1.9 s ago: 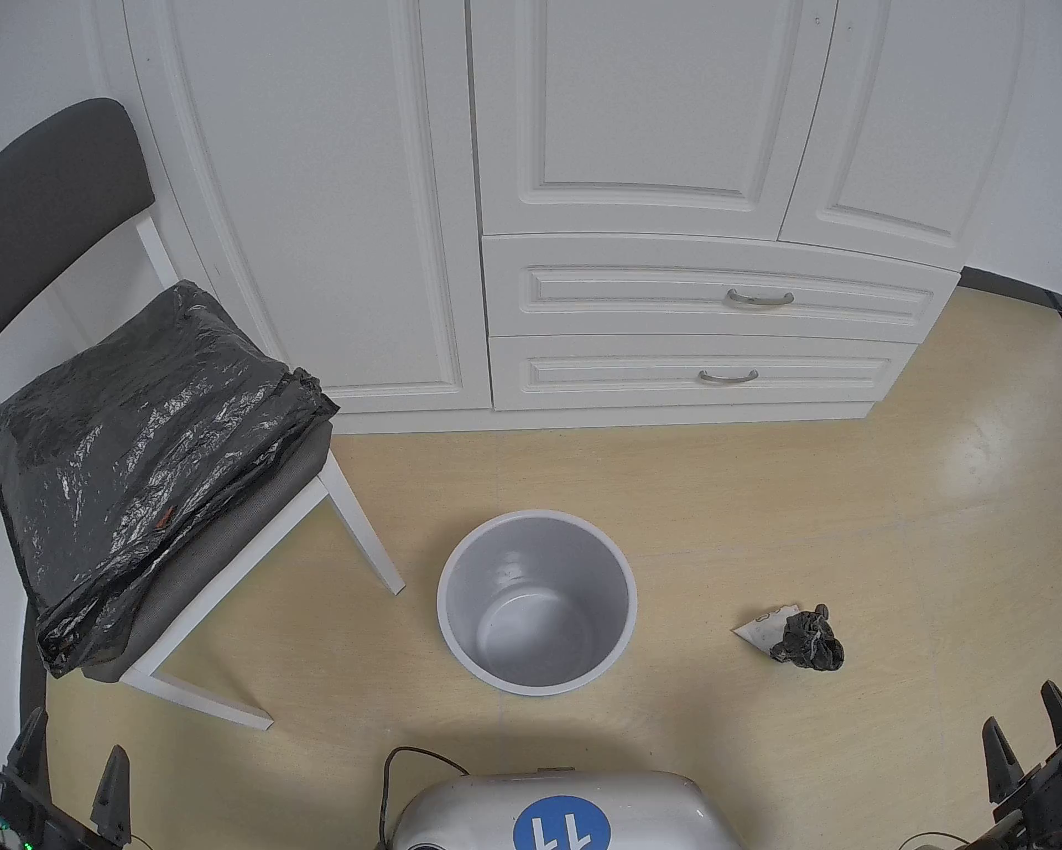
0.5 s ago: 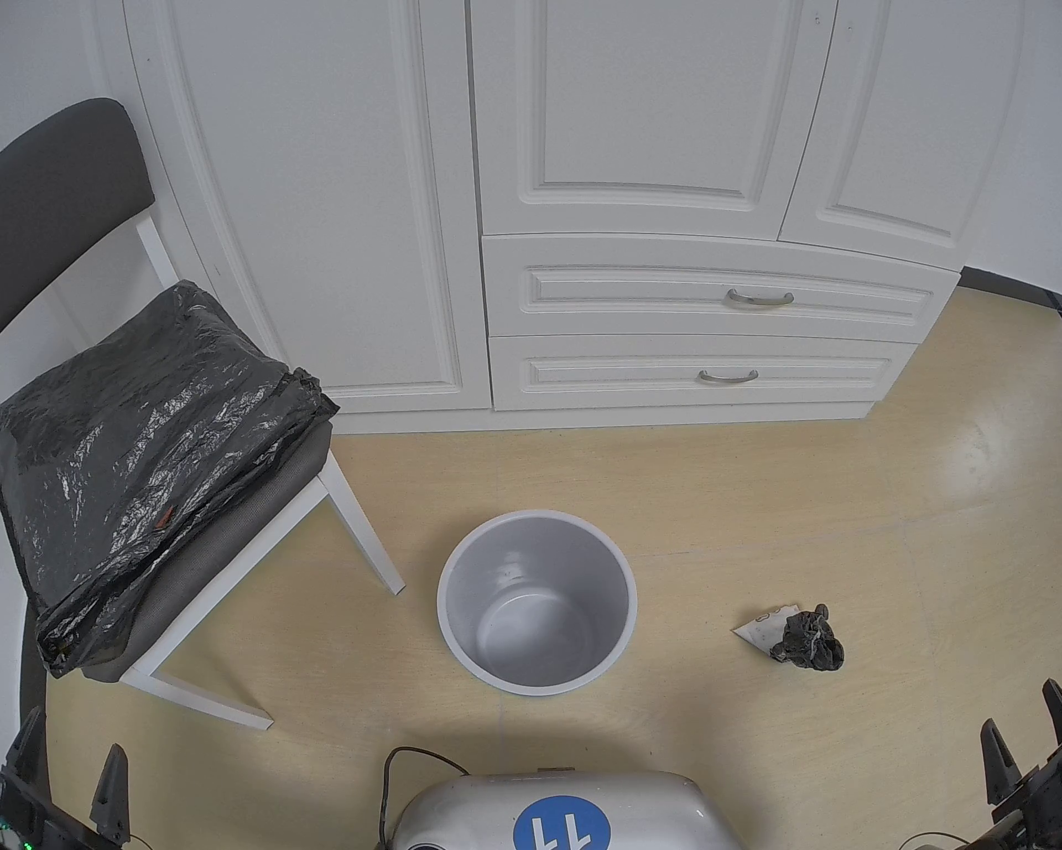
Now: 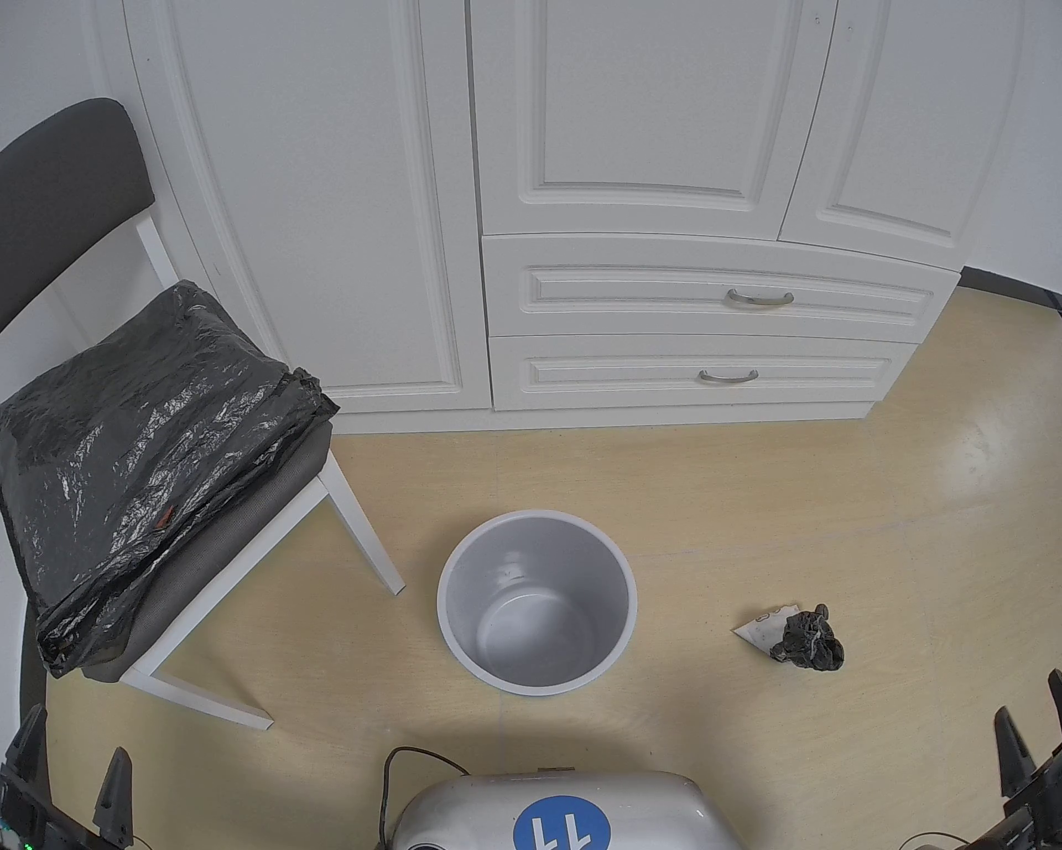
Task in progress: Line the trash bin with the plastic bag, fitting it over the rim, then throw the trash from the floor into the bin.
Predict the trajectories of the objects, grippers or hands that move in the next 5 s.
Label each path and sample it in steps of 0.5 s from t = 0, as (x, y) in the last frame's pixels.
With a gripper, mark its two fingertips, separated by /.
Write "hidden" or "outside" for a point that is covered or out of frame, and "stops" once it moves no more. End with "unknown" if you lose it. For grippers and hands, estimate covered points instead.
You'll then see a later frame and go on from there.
robot's left gripper: (45, 712)/(123, 753) outside/(40, 702) outside/(8, 565) outside/(25, 527) outside/(38, 583) outside/(62, 636) (6, 601)/(67, 640) (8, 611)/(67, 646) (32, 630)/(95, 672) (5, 618)/(73, 664) (9, 621)/(76, 666)
robot's right gripper: (1000, 712)/(1051, 676) (1049, 677)/outside (1036, 558)/outside (1003, 517)/(1051, 490) (941, 537)/(997, 506) (913, 571)/(973, 534) (898, 588)/(961, 548) (895, 593)/(959, 552) (895, 598)/(958, 556) (896, 600)/(959, 556) (895, 608)/(959, 561)

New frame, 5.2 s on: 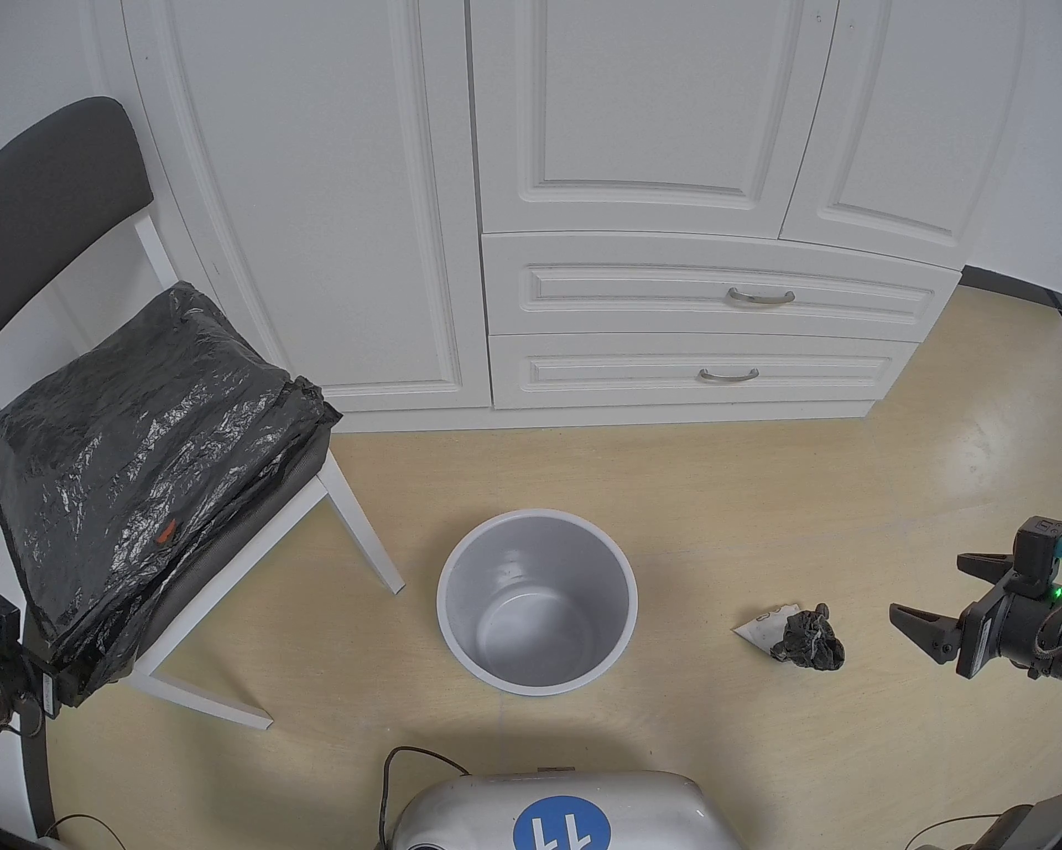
black plastic bag: (151, 475) (150, 478) (148, 473) (156, 461) (198, 479) (250, 520) (281, 538) (302, 541) (306, 538) (307, 534) (299, 532)
robot's left gripper: (13, 621)/(78, 665) (28, 632)/(93, 675) (51, 646)/(55, 648) (59, 610)/(62, 613) (90, 526)/(93, 528) (57, 414)/(57, 417) (74, 364)/(72, 366) (73, 345)/(70, 348) (87, 351)/(85, 354) (94, 340)/(92, 342) (49, 301)/(46, 303)
robot's right gripper: (895, 609)/(959, 562) (896, 609)/(960, 562) (897, 608)/(961, 561) (897, 594)/(961, 546) (872, 542)/(939, 508) (840, 561)/(909, 525) (810, 603)/(880, 557) (787, 631)/(859, 578) (775, 664)/(842, 606) (692, 687)/(775, 619) (591, 633)/(698, 579)

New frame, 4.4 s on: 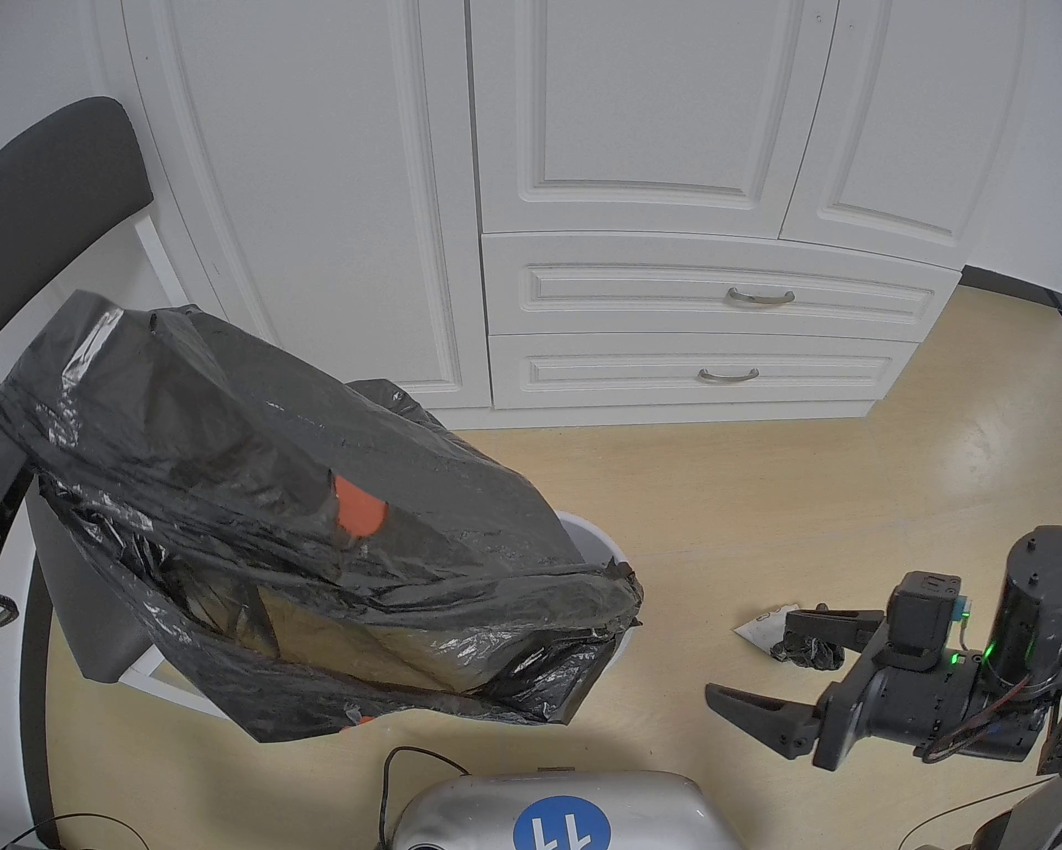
black plastic bag: (309, 535) (301, 532) (293, 529) (293, 528) (303, 529) (313, 529) (447, 514) (612, 495) (616, 548) (617, 581) (671, 587)
robot's left gripper: (96, 343)/(94, 345) (58, 304)/(55, 306) (11, 295)/(7, 297) outside outside outside (95, 404)/(91, 409) (340, 439)/(345, 439) (363, 447)/(369, 448) (390, 451)/(396, 452) (475, 428)/(483, 430)
robot's right gripper: (714, 689)/(790, 620) (608, 651)/(712, 590) (550, 573)/(664, 538) (527, 594)/(643, 556) (521, 602)/(630, 565) (598, 540)/(604, 538) (748, 411)/(754, 411) (872, 373)/(876, 373) (880, 476)/(885, 474) (886, 532)/(891, 528) (908, 524)/(912, 520)

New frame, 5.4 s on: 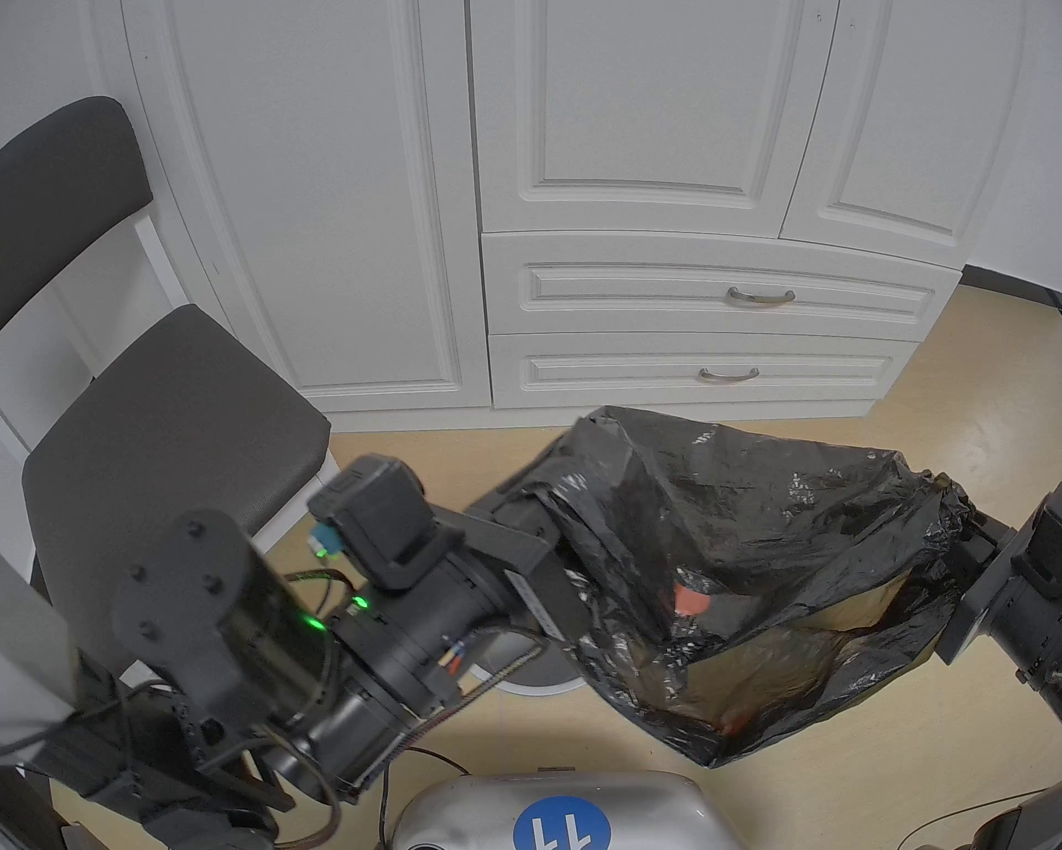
black plastic bag: (733, 576) (729, 587) (649, 613) (600, 618) (582, 630) (563, 642) (562, 639) (565, 632) (567, 627) (579, 618) (585, 611)
robot's left gripper: (582, 450)/(589, 451) (615, 509)/(621, 509) (513, 538)/(519, 538) (481, 566)/(485, 566) (472, 590)/(477, 590) (487, 616)/(492, 617) (508, 650)/(513, 651) (481, 654)/(569, 675) (489, 658)/(578, 681) (495, 662)/(584, 686) (503, 667)/(592, 690)
robot's right gripper: (918, 499)/(922, 495) (856, 522)/(861, 517) (731, 582)/(736, 577) (645, 536)/(650, 532) (585, 556)/(590, 553) (592, 565)/(597, 563) (596, 490)/(602, 490) (579, 503)/(585, 502) (552, 528)/(558, 528) (520, 540)/(526, 540) (496, 552)/(502, 552)

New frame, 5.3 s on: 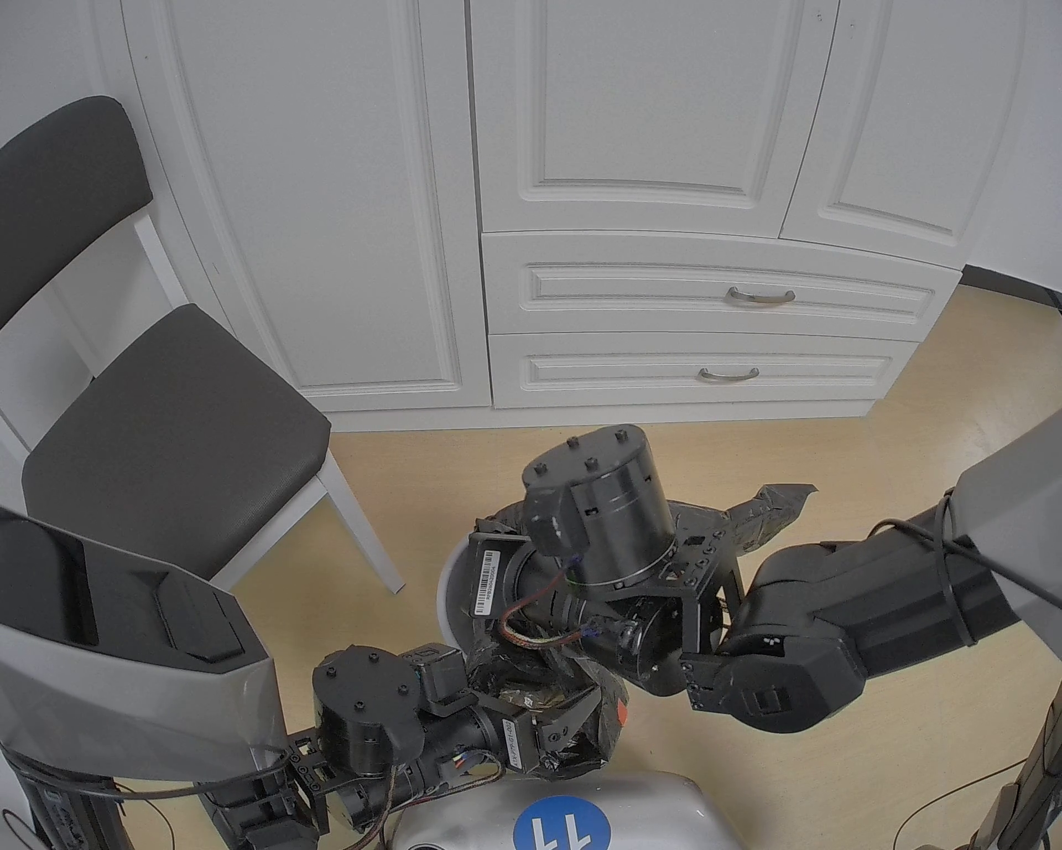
black plastic bag: (584, 609) (582, 608) (581, 609) (578, 601) (584, 602) (587, 598) (588, 590) (591, 588) (581, 581) (563, 550) (542, 529)
robot's left gripper: (505, 670)/(593, 692) (509, 671)/(598, 693) (511, 673)/(599, 695) (510, 668)/(596, 683) (547, 666)/(552, 667) (545, 661)/(550, 662) (546, 660)/(550, 661) (543, 655)/(547, 656) (542, 653)/(547, 653) (528, 624)/(533, 624) (483, 580)/(488, 581)
robot's right gripper: (487, 548)/(493, 548) (478, 554)/(483, 555) (480, 558)/(486, 558) (471, 560)/(477, 560) (491, 549)/(497, 549) (467, 533)/(554, 536) (491, 521)/(608, 517) (525, 543)/(643, 522) (547, 553)/(666, 520) (710, 472)/(737, 466) (769, 445)/(773, 444)

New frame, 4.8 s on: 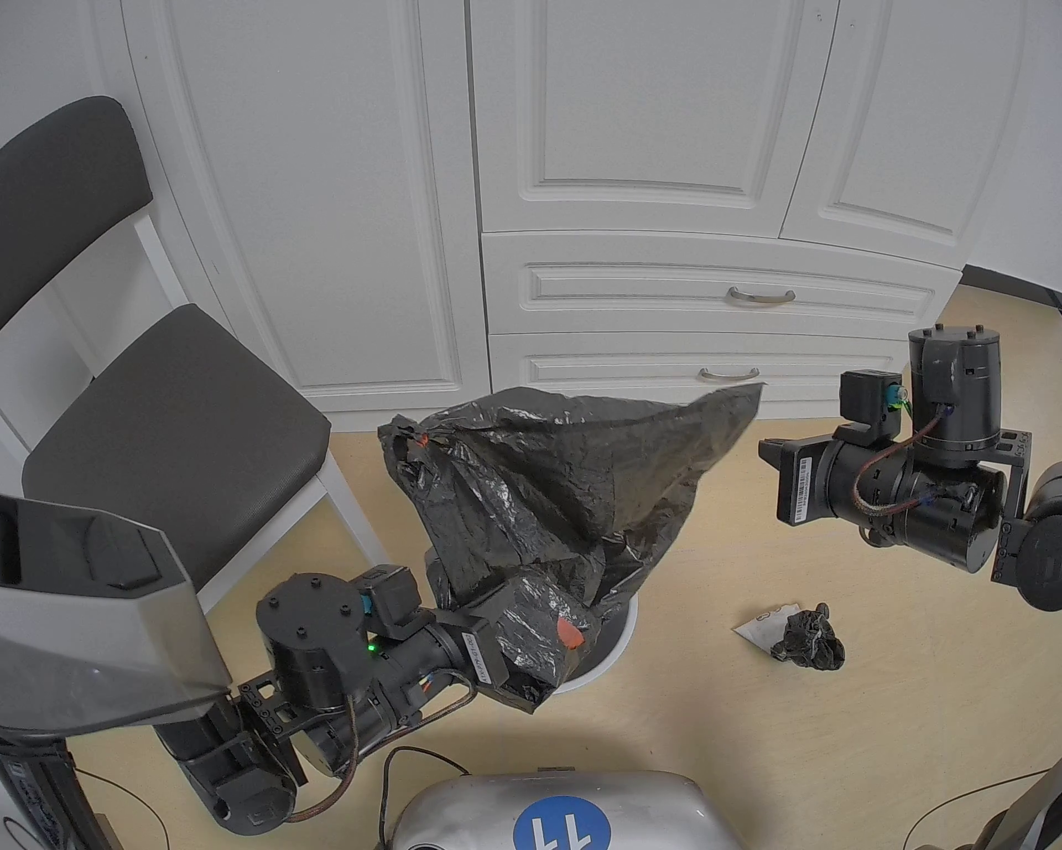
black plastic bag: (548, 516) (533, 548) (521, 575) (518, 586) (516, 594) (504, 608) (492, 620) (487, 610) (471, 605) (456, 608) (451, 616)
robot's left gripper: (502, 590)/(507, 590) (483, 609)/(487, 610) (495, 671)/(499, 673) (482, 688)/(487, 691) (482, 693)/(487, 695) (483, 690)/(488, 693) (482, 688)/(487, 691) (458, 674)/(463, 677) (416, 677)/(421, 680) stops
robot's right gripper: (763, 448)/(767, 447) (768, 446)/(773, 446) (762, 453)/(767, 453) (745, 456)/(749, 456) (678, 459)/(682, 459) (607, 577)/(611, 576) (567, 624)/(571, 623) (577, 601)/(581, 600) (605, 511)/(610, 510) (567, 484)/(571, 484) (519, 591)/(523, 591)

